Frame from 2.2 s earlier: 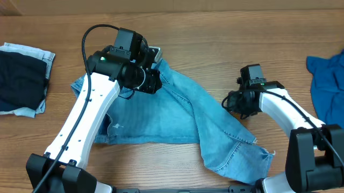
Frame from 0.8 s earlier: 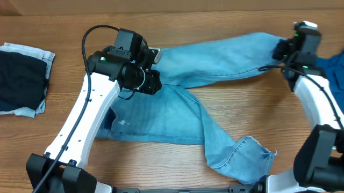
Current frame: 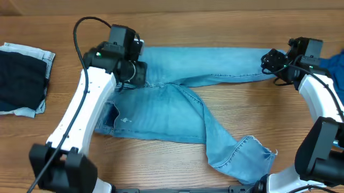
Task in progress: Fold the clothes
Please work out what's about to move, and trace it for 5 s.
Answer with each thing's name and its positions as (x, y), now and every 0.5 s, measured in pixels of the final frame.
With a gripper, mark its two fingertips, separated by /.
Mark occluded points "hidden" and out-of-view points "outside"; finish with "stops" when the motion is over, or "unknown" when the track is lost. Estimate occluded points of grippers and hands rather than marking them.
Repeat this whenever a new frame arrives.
light blue jeans: (177, 101) (177, 101) (158, 90) (143, 83) stops
robot's left gripper: (132, 74)/(144, 76) (134, 81)/(137, 81) (129, 62)/(129, 62) (89, 60)/(91, 60) (104, 63)/(107, 62) (101, 34)/(106, 34) (106, 44)/(111, 43) stops
robot's right gripper: (261, 59)/(274, 68) (241, 72)/(248, 76) (227, 73)/(233, 75) (238, 73)/(251, 79) (224, 100)/(240, 103) (212, 115)/(222, 115) (221, 112)/(221, 112) (250, 86)/(251, 86) (214, 106)/(226, 107) (214, 117)/(221, 117) (219, 116)/(219, 116)

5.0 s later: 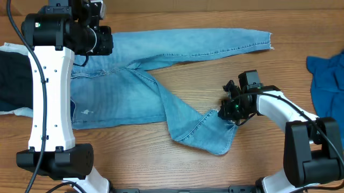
light blue jeans: (140, 83) (140, 83) (140, 83) (141, 82) (141, 82) (144, 78) (149, 77) (162, 80) (168, 81) stops
robot's left gripper: (107, 45)/(113, 45) (107, 45)/(113, 45) (107, 46)/(113, 46) (107, 45)/(113, 45) (106, 45)/(114, 44) (107, 44)/(114, 44) (106, 45)/(114, 45) (106, 54)/(115, 54) (105, 56)/(110, 56) (52, 92)/(70, 86) (83, 98)/(92, 91)
robot's right gripper: (219, 116)/(219, 116) (218, 108)/(231, 109) (235, 127)/(248, 134) (226, 135)/(231, 138) (237, 120)/(237, 120) (258, 93)/(258, 93) (279, 83)/(279, 83) (302, 101)/(302, 102) (284, 69)/(290, 77) (249, 83)/(257, 88) (247, 89)/(254, 92)

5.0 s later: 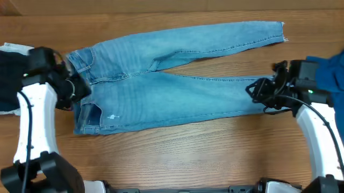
light blue jeans: (168, 81) (168, 81) (168, 81) (168, 81) (166, 82) (160, 87) (151, 91) stops
robot's left gripper: (82, 97)/(91, 91) (83, 94)/(92, 89) (77, 96)/(87, 90) (86, 92)/(92, 88) (85, 94)/(85, 94) (74, 101)/(74, 101) (61, 103)/(61, 103) (58, 106)/(58, 106) (57, 108)/(57, 108) (54, 76)/(63, 69) (110, 72)/(119, 70)
robot's right gripper: (246, 89)/(252, 93) (235, 100)/(243, 104) (236, 103)/(244, 107) (237, 103)/(244, 107) (238, 105)/(246, 109) (238, 107)/(245, 111) (237, 107)/(245, 111) (247, 108)/(251, 111) (256, 108)/(256, 108) (259, 96)/(264, 101) (231, 73)/(244, 78)

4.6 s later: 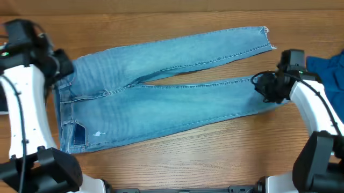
light blue jeans: (151, 92) (150, 93) (150, 93) (150, 93) (161, 91) (172, 89) (181, 87) stops
robot's left gripper: (64, 73)/(74, 67) (114, 76)/(124, 74) (141, 88)/(148, 88) (163, 91)/(170, 92) (163, 91)/(170, 92) (157, 92)/(163, 94) (92, 77)/(102, 75) (110, 110)/(119, 107) (124, 127)/(133, 125) (139, 127)/(150, 128) (143, 136)/(151, 137)
robot's right gripper: (254, 87)/(260, 92) (229, 77)/(241, 82) (233, 48)/(235, 48) (232, 42)/(232, 42) (266, 53)/(266, 53) (271, 48)/(279, 54) (265, 56)/(278, 68) (256, 99)/(259, 102) (240, 118)/(255, 129) (237, 113)/(253, 128) (235, 118)/(252, 134)

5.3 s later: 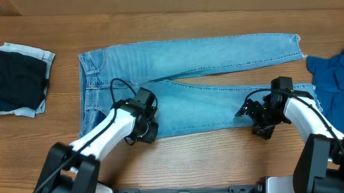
robot's left gripper: (146, 138)/(153, 139) (143, 137)/(149, 137) (130, 151)/(145, 137) (132, 159)/(138, 139) (133, 132)/(135, 126) (137, 131)/(137, 131) (138, 132)/(138, 132) (138, 133)/(139, 132) (139, 134)/(139, 132) stops
robot's right gripper: (235, 116)/(252, 132) (235, 115)/(252, 131) (235, 116)/(252, 133) (235, 117)/(252, 133) (235, 117)/(251, 132) (244, 112)/(260, 131) (274, 107)/(276, 120) (289, 112)/(285, 127) (281, 106)/(280, 120) (281, 110)/(282, 126) (275, 117)/(276, 121)

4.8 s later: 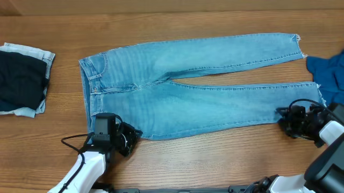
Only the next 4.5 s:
light blue jeans: (182, 89) (182, 89) (182, 90) (183, 86) (188, 80) (186, 75) (183, 73) (181, 72) stops
robot's left gripper: (141, 135)/(141, 134) (141, 135)/(142, 134) (143, 132)/(143, 131) (126, 118)/(126, 118) (125, 111)/(125, 111) (128, 88)/(128, 88) (127, 75)/(127, 75) (107, 59)/(120, 53) (103, 81)/(114, 75) (120, 113)/(129, 105)
robot's right gripper: (276, 111)/(277, 121) (274, 121)/(274, 121) (283, 122)/(283, 122) (292, 103)/(292, 103) (280, 78)/(280, 78) (277, 48)/(277, 48) (271, 43)/(271, 43) (274, 23)/(283, 38) (277, 42)/(287, 59) (272, 48)/(285, 63)

